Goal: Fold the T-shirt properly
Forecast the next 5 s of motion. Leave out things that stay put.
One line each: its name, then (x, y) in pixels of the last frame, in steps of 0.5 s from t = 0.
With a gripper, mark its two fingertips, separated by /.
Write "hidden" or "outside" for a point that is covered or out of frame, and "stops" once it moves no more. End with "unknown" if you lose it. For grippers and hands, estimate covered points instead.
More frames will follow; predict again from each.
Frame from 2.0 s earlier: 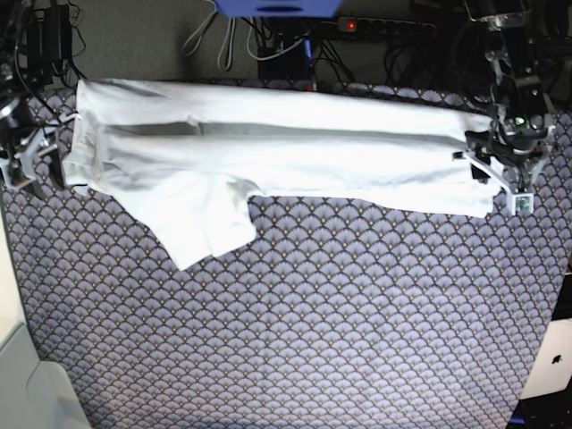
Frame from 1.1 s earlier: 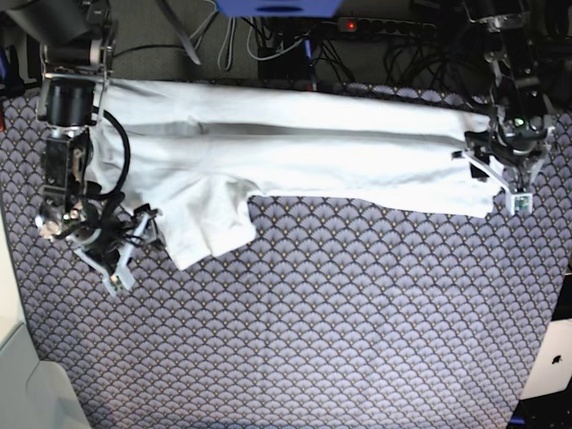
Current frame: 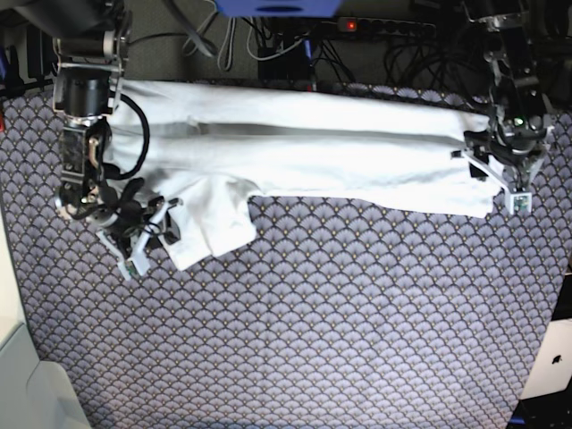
robot's left gripper: (504, 174)/(477, 176) (503, 172)/(477, 174) (503, 173)/(477, 175) (494, 173)/(468, 173) (501, 174)/(472, 174) (508, 171)/(469, 169) (517, 171)/(477, 171) (502, 181)/(463, 185) (494, 172)/(457, 177) (472, 173)/(459, 175) (472, 169)/(465, 170)
robot's right gripper: (181, 232)/(164, 238) (166, 230)/(164, 232) (125, 181)/(123, 182) (127, 142)/(125, 143) (131, 140)/(125, 143) (114, 140)/(93, 149) (148, 160)/(125, 172) (170, 141)/(149, 152) (166, 140)/(146, 152) (164, 146)/(144, 158) (164, 146)/(144, 158)

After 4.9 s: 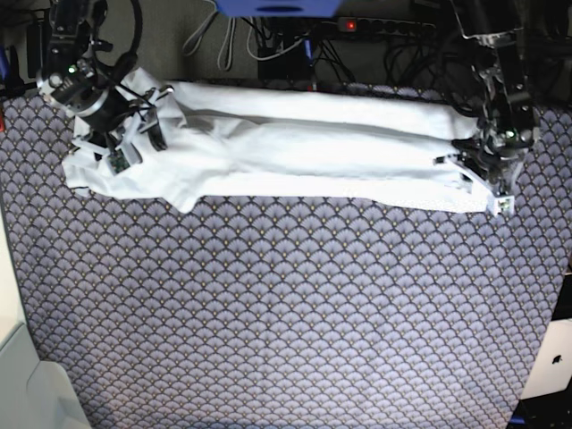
white T-shirt: (269, 147) (254, 146) (237, 146) (225, 146) (223, 146) (219, 145) stops
robot's left gripper: (471, 172)/(463, 173) (465, 195)/(456, 196) (354, 185)/(345, 183) (283, 175)/(274, 171) (285, 175)/(276, 171) (263, 169)/(254, 167) (262, 169)/(243, 164) (225, 177)/(204, 172) (352, 193)/(333, 194) (373, 166)/(356, 168) (374, 174)/(356, 176)
robot's right gripper: (164, 146)/(144, 158) (165, 145)/(145, 156) (163, 142)/(143, 153) (163, 142)/(142, 153) (163, 142)/(142, 153) (163, 142)/(143, 153) (163, 143)/(142, 154) (163, 143)/(142, 154) (143, 158)/(113, 173) (116, 157)/(84, 167) (110, 145)/(73, 153)

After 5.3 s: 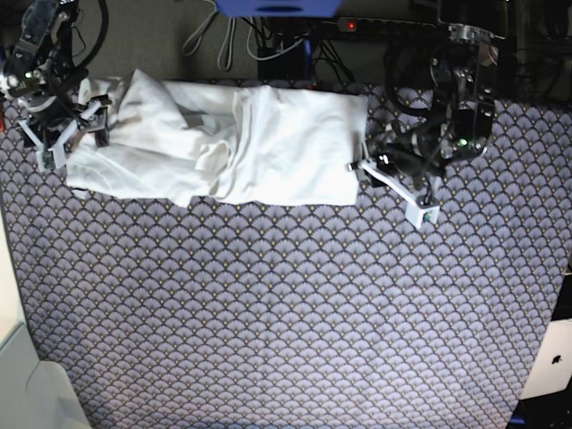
white T-shirt: (217, 144) (222, 145) (226, 146) (228, 147) (228, 147) (228, 146) (228, 146) (226, 144) (227, 144) (232, 145) (265, 148)
robot's left gripper: (374, 174)/(356, 177) (374, 176)/(356, 178) (373, 173)/(356, 175) (373, 164)/(356, 167) (373, 164)/(356, 166) (373, 158)/(355, 160) (377, 158)/(360, 160) (385, 154)/(368, 155) (389, 144)/(372, 146) (385, 146)/(377, 147) (380, 146)/(378, 146)
robot's right gripper: (105, 142)/(67, 149) (130, 135)/(92, 143) (144, 137)/(105, 144) (142, 135)/(104, 142) (142, 133)/(104, 141) (133, 129)/(104, 135) (124, 128)/(119, 129) (119, 122)/(114, 124) (118, 136)/(113, 137) (132, 145)/(127, 146) (187, 154)/(183, 156)

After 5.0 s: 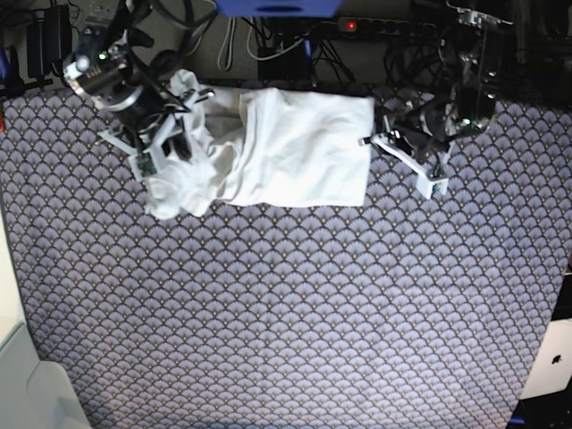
white T-shirt: (265, 148) (293, 154) (305, 157) (305, 153) (316, 148) (320, 146) (322, 146) (323, 145) (324, 144) (314, 146) (300, 149)
robot's left gripper: (380, 146)/(378, 146) (378, 145)/(376, 146) (377, 145)/(376, 145) (381, 150)/(380, 151) (463, 150)/(462, 151) (502, 132)/(501, 132) (516, 124)/(515, 124) (518, 125)/(517, 125) (518, 125)/(517, 126) (518, 126)/(517, 126) (519, 133)/(518, 133)
robot's right gripper: (187, 154)/(183, 156) (274, 158)/(269, 161) (329, 155)/(325, 160) (332, 153)/(328, 157) (365, 130)/(360, 136) (385, 121)/(367, 151) (304, 169)/(285, 189) (334, 137)/(325, 146) (343, 122)/(336, 135) (311, 156)/(303, 167) (243, 170)/(234, 178)

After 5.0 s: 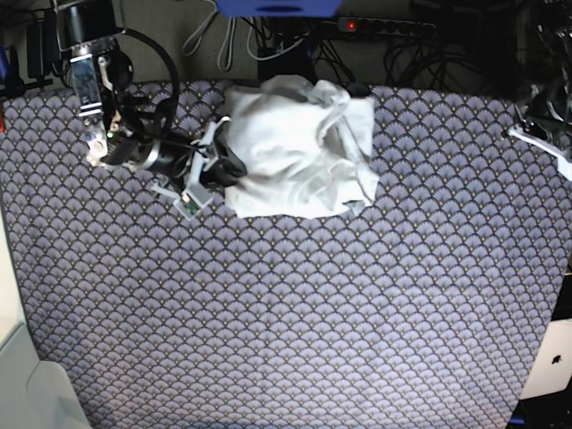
robot's left gripper: (519, 133)/(518, 133) (519, 137)/(518, 137) (523, 128)/(522, 128) (522, 129)/(521, 129) (522, 129)/(521, 129) (522, 128)/(521, 129) (522, 131)/(521, 131) (522, 135)/(521, 136) (507, 116)/(506, 116) (436, 117)/(435, 118) (414, 167)/(396, 173)
robot's right gripper: (243, 170)/(234, 178) (269, 187)/(259, 197) (328, 176)/(320, 185) (321, 185)/(312, 194) (340, 184)/(332, 193) (369, 170)/(362, 178) (350, 140)/(343, 152) (338, 106)/(331, 116) (310, 125)/(302, 137) (237, 155)/(228, 165) (243, 141)/(221, 164)

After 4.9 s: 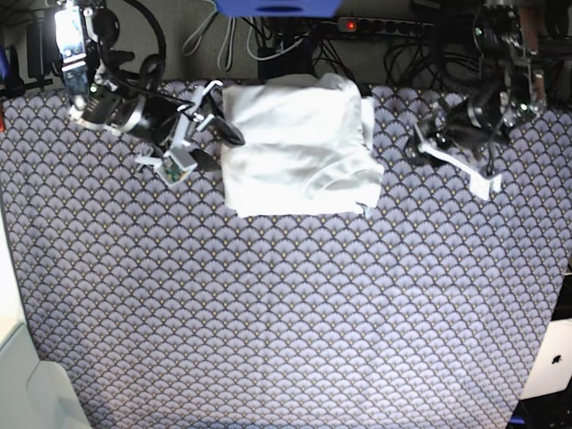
white T-shirt: (300, 148) (300, 148) (300, 148) (297, 148) (287, 152) (266, 164) (244, 177) (224, 186) (216, 189) stops
robot's left gripper: (423, 156)/(405, 163) (414, 176)/(376, 187) (388, 167)/(348, 173) (349, 165)/(309, 170) (332, 164)/(324, 165) (305, 200)/(296, 198) (257, 231)/(251, 223) (210, 224)/(208, 215) (204, 218)/(204, 210) (200, 253)/(194, 199) (227, 304)/(210, 251)
robot's right gripper: (242, 141)/(220, 164) (243, 141)/(221, 163) (243, 141)/(221, 164) (243, 141)/(221, 164) (240, 138)/(218, 159) (200, 160)/(182, 173) (100, 179)/(84, 184) (65, 164)/(50, 167) (67, 159)/(52, 162) stops

